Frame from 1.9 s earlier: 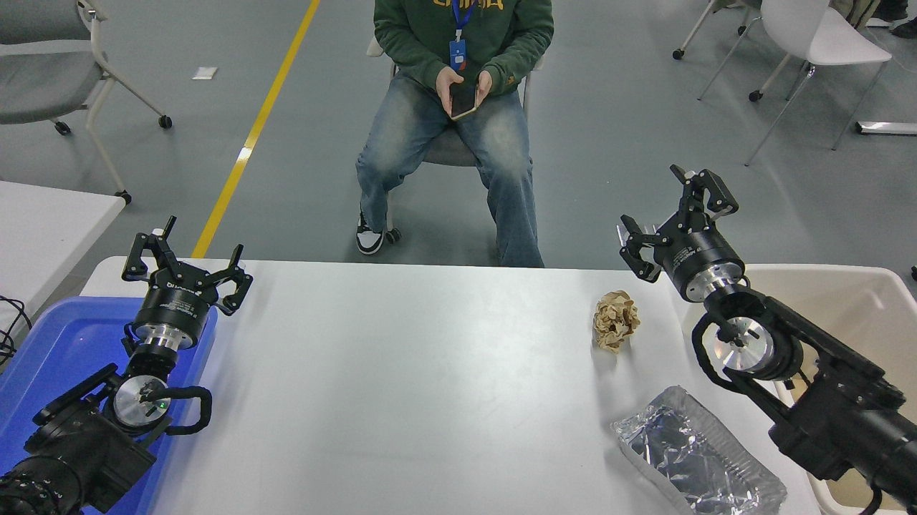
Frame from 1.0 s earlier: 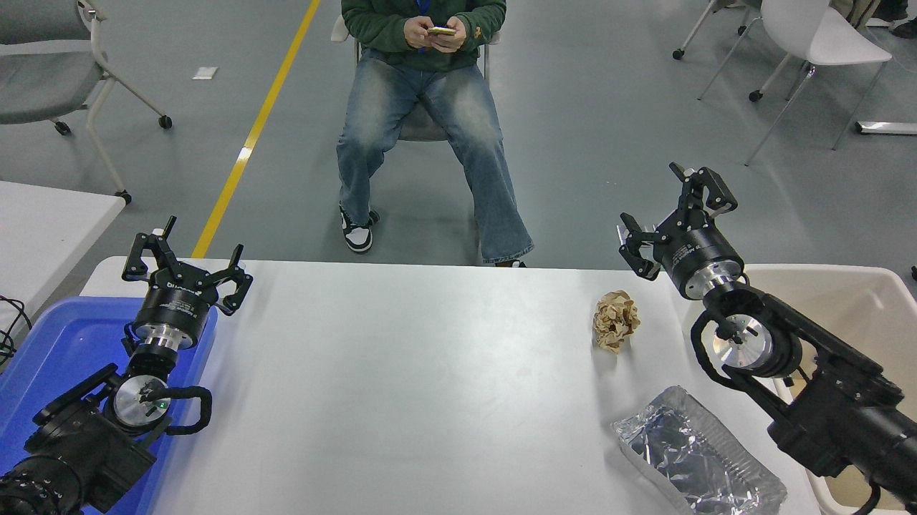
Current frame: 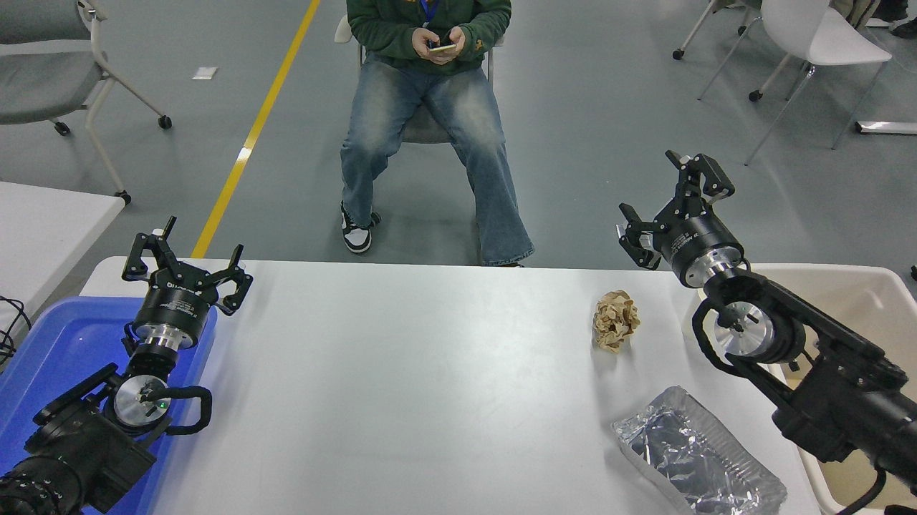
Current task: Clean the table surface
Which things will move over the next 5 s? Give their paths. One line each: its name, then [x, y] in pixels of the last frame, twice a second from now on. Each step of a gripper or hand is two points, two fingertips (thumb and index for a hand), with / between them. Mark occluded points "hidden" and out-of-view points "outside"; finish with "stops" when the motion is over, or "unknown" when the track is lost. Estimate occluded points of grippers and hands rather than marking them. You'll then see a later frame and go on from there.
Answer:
white paper cup: [712, 308] [712, 308] [712, 308] [712, 308] [712, 308] [712, 308] [703, 308] [711, 299] [765, 265] [837, 234] [881, 258]
robot's right gripper: [676, 146]/[631, 193] [635, 159]/[622, 213] [689, 204]/[703, 255] [732, 263]/[760, 313] [729, 272]/[762, 317] [709, 287]/[741, 325] [716, 308]/[719, 312] [720, 309]/[720, 309] [779, 278]/[779, 278] [862, 234]/[862, 234] [899, 262]/[899, 262]

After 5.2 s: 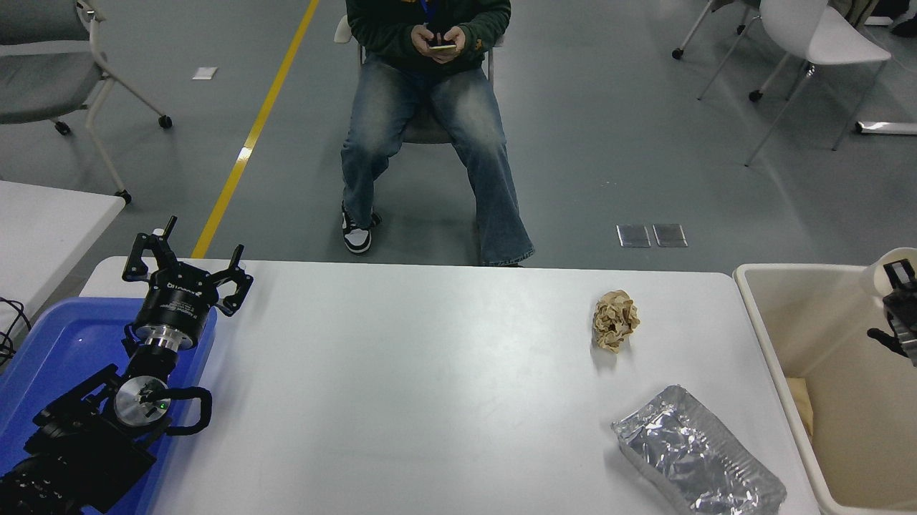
white paper cup: [891, 278] [900, 314] [818, 406] hidden hidden hidden hidden hidden hidden hidden hidden
robot's right gripper: [910, 292]/[910, 292] [912, 322]/outside [916, 310]/outside [899, 280]/[902, 338] [803, 228]/[799, 284] [699, 182]/[686, 239] [648, 166]/[612, 220] [643, 176]/[597, 223] [660, 196]/[616, 239] [665, 201]/[621, 243] [665, 223]/[636, 271]

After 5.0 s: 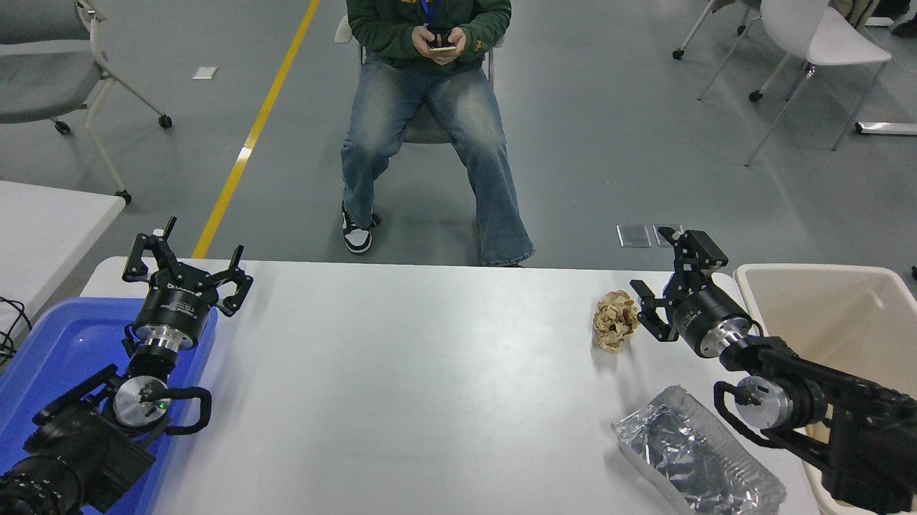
silver foil tray: [698, 456] [698, 456] [698, 456] [698, 456] [698, 456] [698, 456] [698, 456] [696, 457] [698, 478] [733, 425] [799, 364]
robot's right gripper: [664, 222]/[635, 270] [712, 272]/[710, 320] [784, 370]/[809, 414] [816, 481]/outside outside [740, 505]/outside [718, 494]/outside outside [750, 513]/[750, 513] [777, 464]/[777, 464] [849, 398]/[849, 398]

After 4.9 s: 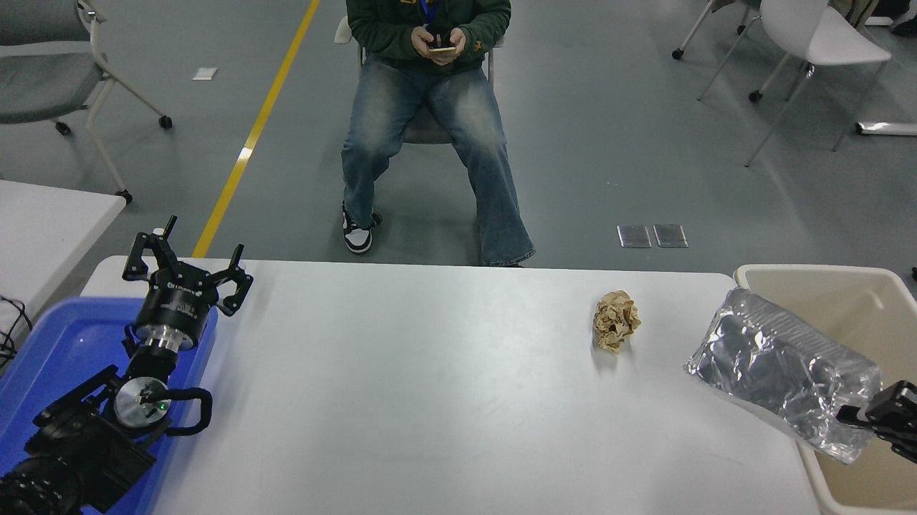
silver foil tray: [785, 373] [853, 324] [875, 312] [888, 305] [902, 270] [889, 262] [865, 282] [847, 302] [842, 306] [847, 292] hidden
robot's right gripper: [830, 409]/[830, 409] outside outside outside outside outside outside [907, 338]/[907, 338] [907, 346]/[907, 346] [910, 333]/[910, 334] [903, 303]/outside

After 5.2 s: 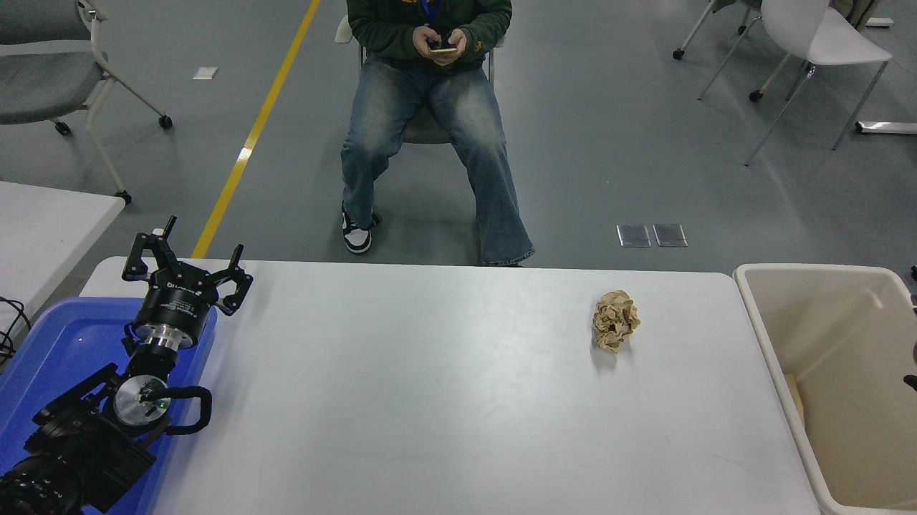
right hand: [450, 39]/[447, 54] [448, 39]/[447, 54] [446, 39]/[447, 54] [446, 39]/[447, 54] [446, 39]/[447, 54] [446, 39]/[447, 54] [446, 39]/[447, 54] [446, 39]/[447, 54] [444, 39]/[447, 54] [449, 39]/[447, 54] [458, 53]/[454, 74]
robot's right gripper: outside [901, 252]/[910, 308] [793, 196]/[793, 251] [687, 154]/[682, 209] [623, 138]/[615, 192] [630, 152]/[597, 201] [642, 161]/[601, 207] [622, 185]/[604, 234] [610, 254]/[629, 296] [610, 286]/[645, 320] [587, 292]/[626, 320]

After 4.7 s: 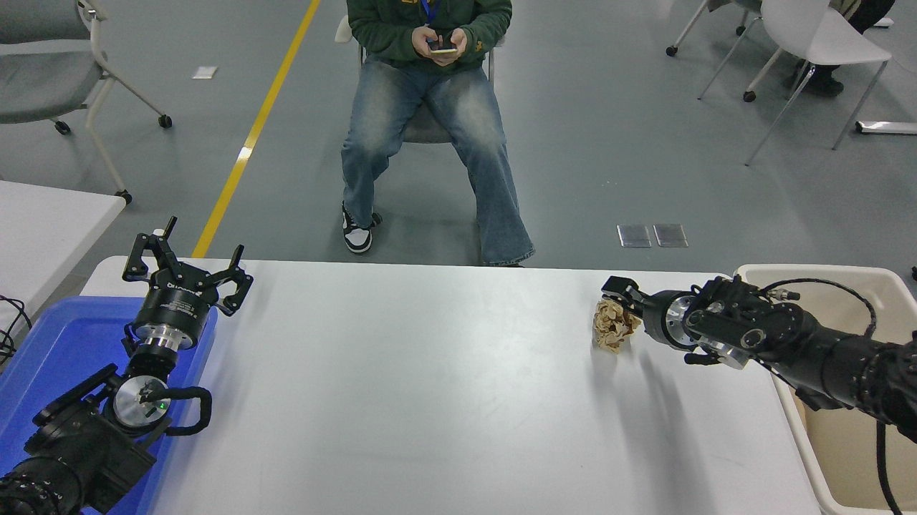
crumpled brown paper ball: [616, 320] [611, 319] [610, 320] [629, 314] [679, 265] [751, 229] [806, 216] [853, 225] [887, 263] [897, 303] [879, 324]
smartphone: [443, 49] [454, 73] [457, 103] [478, 140] [529, 177] [564, 189] [570, 180] [548, 126] [518, 81] [504, 84] [514, 106]
left hand: [434, 34]/[437, 54] [440, 62]/[444, 82] [457, 87]/[454, 117] [481, 127]/[475, 156] [533, 162]/[520, 189] [568, 173]/[553, 199] [570, 164]/[561, 189] [541, 116]/[534, 134] [515, 76]/[503, 90] [506, 75]/[493, 95] [511, 90]/[504, 119]
right hand: [453, 39]/[447, 54] [461, 62]/[458, 86] [465, 87]/[461, 119] [482, 105]/[484, 133] [529, 105]/[533, 128] [559, 106]/[560, 128] [564, 105]/[565, 126] [548, 101]/[549, 121] [530, 96]/[529, 115] [520, 95]/[516, 118] [520, 96]/[514, 127]
robot's right gripper: [603, 288]/[641, 320] [585, 297]/[619, 318] [607, 320]/[607, 320] [628, 314]/[628, 314] [678, 266]/[678, 266] [750, 224]/[750, 224] [819, 210]/[819, 210] [844, 219]/[844, 219] [909, 260]/[909, 260] [907, 300]/[907, 300] [868, 330]/[875, 333]

